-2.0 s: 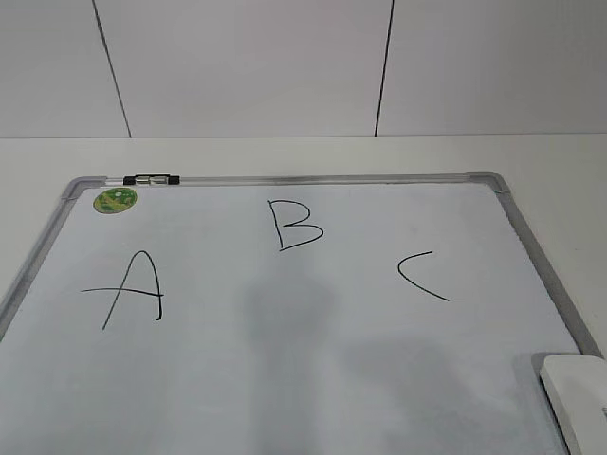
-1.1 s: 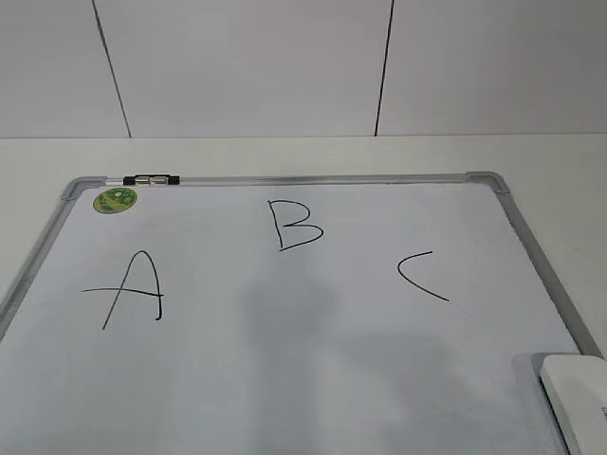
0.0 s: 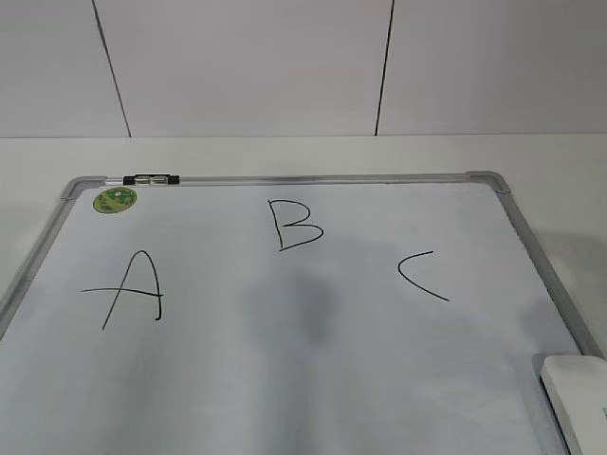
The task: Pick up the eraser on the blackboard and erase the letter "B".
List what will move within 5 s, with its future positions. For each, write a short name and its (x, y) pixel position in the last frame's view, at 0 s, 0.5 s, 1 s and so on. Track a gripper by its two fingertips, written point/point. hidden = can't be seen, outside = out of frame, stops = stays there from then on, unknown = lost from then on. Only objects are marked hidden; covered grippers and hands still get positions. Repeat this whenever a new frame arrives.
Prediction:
robot's left gripper: outside outside (24, 247)/(46, 251) (43, 257)/(63, 259) (50, 252)/(70, 253) (51, 263)/(71, 266) (53, 267)/(69, 269) (62, 267)/(64, 267) stops
robot's right gripper: outside outside outside outside outside outside outside outside outside (603, 430)/outside (582, 429)/outside

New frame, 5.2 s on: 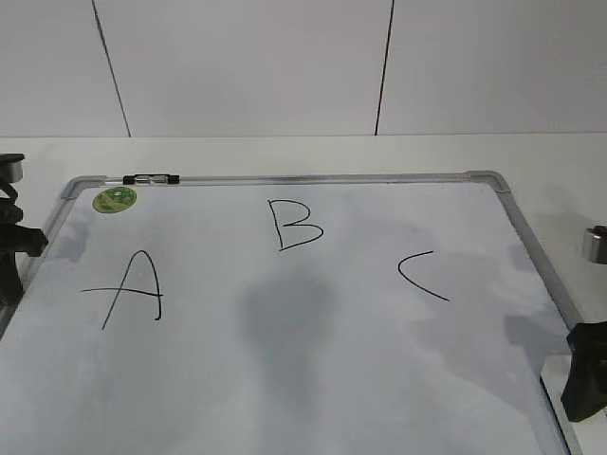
white board eraser: (588, 413) (588, 413) (588, 413) (588, 413) (588, 410) (587, 388) (586, 367) (538, 275) (423, 215) (330, 221) (297, 230)
robot's right gripper: (578, 422)/outside (567, 420)/outside (568, 426)/outside (565, 445)/outside (569, 449)/outside (571, 453)/outside (564, 405)/outside (526, 237)/(585, 235) (369, 200)/(417, 190) (288, 211)/(329, 199) (270, 225)/(308, 212)

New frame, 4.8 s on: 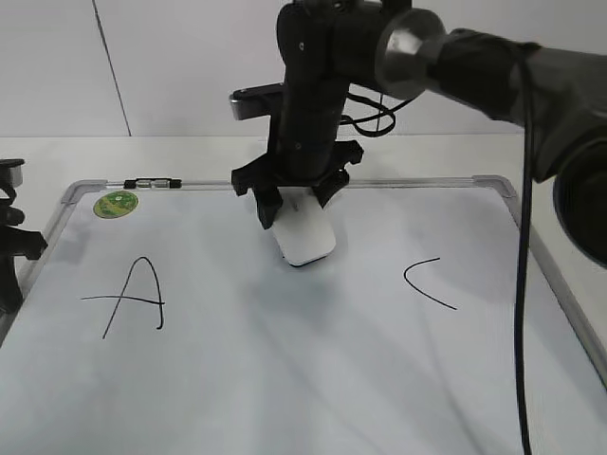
white board eraser: (299, 226) (295, 234) (294, 235) (311, 225) (333, 216) (283, 238) (257, 251) (262, 247) (267, 243) (264, 243) (261, 243)
robot's right gripper: (270, 219)/(310, 206) (270, 235)/(308, 221) (273, 238)/(309, 222) (293, 227)/(330, 216) (309, 220)/(346, 209) (240, 254)/(278, 236) (233, 259)/(271, 240) (304, 218)/(340, 210) (292, 223)/(329, 214) (223, 253)/(263, 238) (230, 245)/(270, 232)

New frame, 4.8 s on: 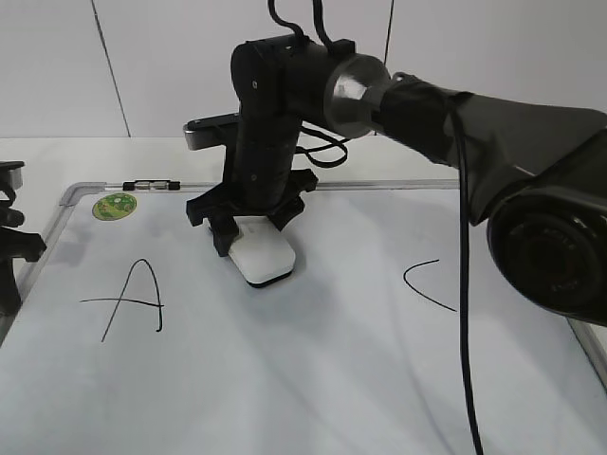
white board eraser: (253, 248) (279, 232) (308, 216) (322, 169) (445, 175) (544, 241) (532, 282) (557, 272) (553, 273) (549, 279) (545, 287)
robot's right gripper: (225, 250)/(265, 235) (256, 231)/(295, 220) (284, 214)/(322, 206) (290, 162)/(332, 156) (402, 169)/(451, 163) (504, 243)/(561, 237) (495, 273)/(548, 267) (520, 264)/(574, 260) (516, 256)/(570, 252) (511, 279)/(563, 275) (510, 281)/(562, 276)

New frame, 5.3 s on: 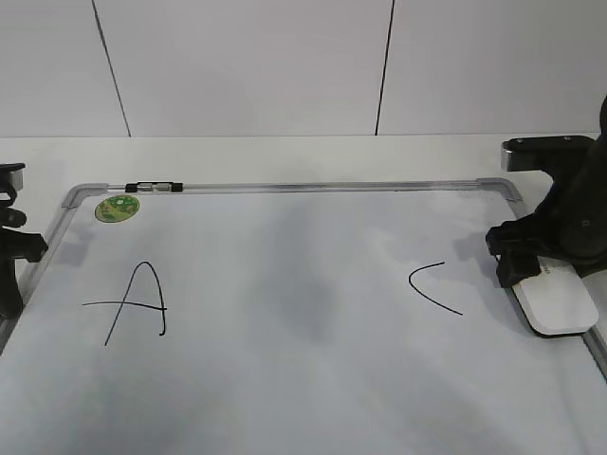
robot's left gripper: (63, 283)/(65, 283) (63, 283)/(65, 283) (64, 283)/(65, 283) (64, 283)/(65, 283) (64, 283)/(65, 283) (62, 283)/(67, 283) (58, 281)/(85, 281) (20, 215)/(47, 217) outside outside outside
robot's right gripper: (511, 280)/(562, 276) (515, 284)/(569, 279) (519, 285)/(574, 280) (518, 284)/(580, 277) (528, 239)/(593, 232) (545, 199)/outside (546, 191)/(605, 183) (552, 163)/outside outside outside outside

